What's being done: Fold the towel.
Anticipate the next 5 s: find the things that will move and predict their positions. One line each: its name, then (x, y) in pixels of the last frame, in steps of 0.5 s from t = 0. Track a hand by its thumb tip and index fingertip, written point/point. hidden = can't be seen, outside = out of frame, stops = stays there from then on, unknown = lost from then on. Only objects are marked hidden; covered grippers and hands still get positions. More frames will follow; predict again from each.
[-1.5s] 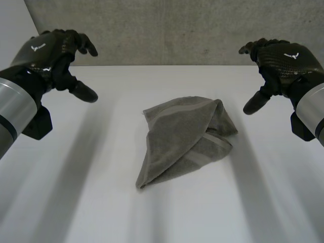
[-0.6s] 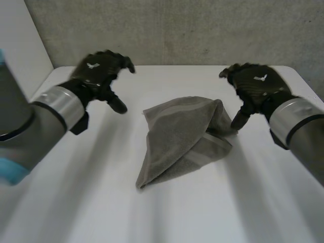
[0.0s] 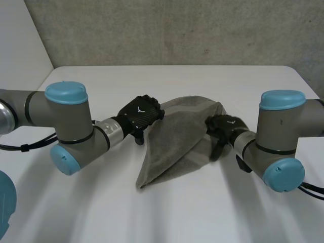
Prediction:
gray towel: (182, 136) (190, 136) (198, 135) (205, 140) (204, 139) (205, 139) (205, 123) (208, 134) (209, 137) stops
left robot hand: (140, 143)/(161, 117) (147, 149)/(169, 123) (153, 155)/(177, 128) (161, 148)/(183, 116) (169, 150)/(188, 126) (171, 144)/(187, 124) (140, 114)/(152, 95) (127, 137)/(138, 113) (140, 151)/(154, 115) (158, 160)/(178, 130) (160, 152)/(177, 128)
right robot hand: (213, 159)/(208, 130) (215, 137)/(209, 114) (218, 116)/(210, 98) (232, 131)/(221, 87) (223, 144)/(208, 113) (219, 153)/(202, 132) (227, 95)/(214, 69) (241, 116)/(226, 84) (238, 145)/(205, 105) (213, 158)/(195, 139) (214, 159)/(196, 140)

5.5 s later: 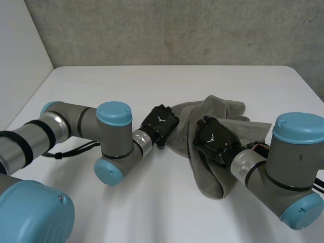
gray towel: (210, 138) (210, 138) (210, 138) (210, 138) (210, 138) (210, 139) (199, 114) (186, 83) (172, 52) (171, 76) (173, 114)
left robot hand: (161, 147)/(176, 126) (163, 147)/(176, 129) (165, 148)/(176, 133) (167, 148)/(177, 137) (172, 150)/(181, 139) (177, 153)/(185, 143) outside outside outside outside (101, 146)/(107, 135)
right robot hand: (213, 161)/(195, 143) (213, 162)/(195, 143) (214, 162)/(196, 143) (214, 162)/(196, 143) (215, 163)/(196, 144) (215, 163)/(196, 145) outside outside outside outside (247, 140)/(233, 117)

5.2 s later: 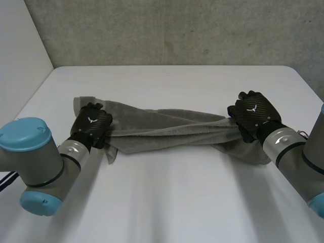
gray towel: (174, 130) (175, 129) (177, 130) (178, 133) (164, 72) (156, 43) (173, 125) (176, 123) (187, 121) (187, 122) (186, 126)
left robot hand: (101, 146)/(107, 135) (109, 147)/(114, 136) (117, 144)/(122, 134) (124, 147)/(129, 135) outside outside (112, 158)/(125, 142) (103, 152)/(114, 136) (101, 149)/(110, 135) (93, 145)/(102, 129) (83, 140)/(92, 123)
right robot hand: (247, 140)/(233, 117) (254, 134)/(242, 112) (259, 133)/(247, 111) (260, 133)/(248, 111) (267, 84)/(253, 56) (269, 66)/(252, 36) (252, 153)/(234, 129) (258, 152)/(243, 129) (278, 145)/(268, 124) (276, 150)/(264, 130) (276, 156)/(264, 138)

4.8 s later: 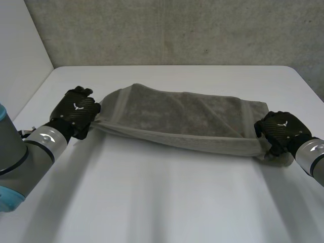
gray towel: (187, 122) (186, 133) (190, 138) (190, 138) (190, 138) (190, 138) (190, 138) (189, 137) (190, 127) (187, 129) (186, 129)
left robot hand: (84, 137)/(93, 120) (81, 144)/(91, 127) (84, 152)/(94, 136) (84, 154)/(95, 138) (85, 155)/(95, 139) (85, 155)/(95, 139) (85, 155)/(95, 139) (84, 155)/(95, 139) (83, 151)/(94, 135) (94, 147)/(102, 133) (95, 149)/(103, 134)
right robot hand: (272, 154)/(259, 136) (282, 158)/(271, 142) (274, 178)/(263, 159) (271, 187)/(257, 164) (268, 195)/(253, 169) (267, 200)/(252, 175) (270, 193)/(256, 171) (273, 191)/(260, 175) (284, 145)/(273, 130) (272, 148)/(260, 131) (273, 157)/(261, 138)

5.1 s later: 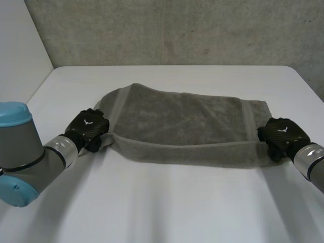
gray towel: (186, 129) (183, 127) (186, 115) (187, 122) (187, 129) (188, 135) (183, 140) (183, 140) (183, 140) (185, 141) (189, 144)
left robot hand: (95, 149)/(103, 134) (86, 144)/(93, 131) (74, 114)/(83, 99) (80, 117)/(88, 103) (86, 120)/(93, 107) (92, 123)/(98, 111) (93, 120)/(100, 95) (94, 136)/(104, 104) (96, 139)/(106, 107) (96, 138)/(106, 106) (95, 137)/(105, 104)
right robot hand: (274, 159)/(262, 140) (288, 155)/(277, 138) (306, 130)/(293, 112) (292, 124)/(280, 106) (279, 118)/(267, 100) (265, 111)/(255, 94) (273, 103)/(263, 66) (288, 158)/(268, 118) (283, 158)/(271, 137) (253, 158)/(240, 137) (201, 157)/(186, 134)

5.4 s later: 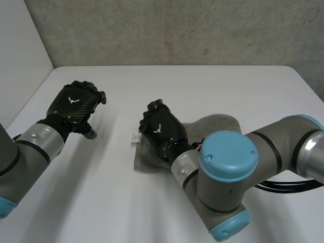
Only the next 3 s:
gray towel: (192, 145) (193, 146) (190, 144) (172, 147) (173, 149) (171, 149) (167, 149)
left robot hand: (94, 136)/(104, 103) (111, 140)/(124, 106) (113, 142)/(126, 109) (114, 137)/(126, 103) (161, 144)/(170, 112) (160, 158)/(166, 128) (147, 162)/(152, 134)
right robot hand: (160, 155)/(142, 131) (251, 168)/(236, 132) (248, 156)/(236, 135) (157, 169)/(137, 143) (199, 164)/(189, 124) (194, 166)/(185, 125) (189, 165)/(182, 123)

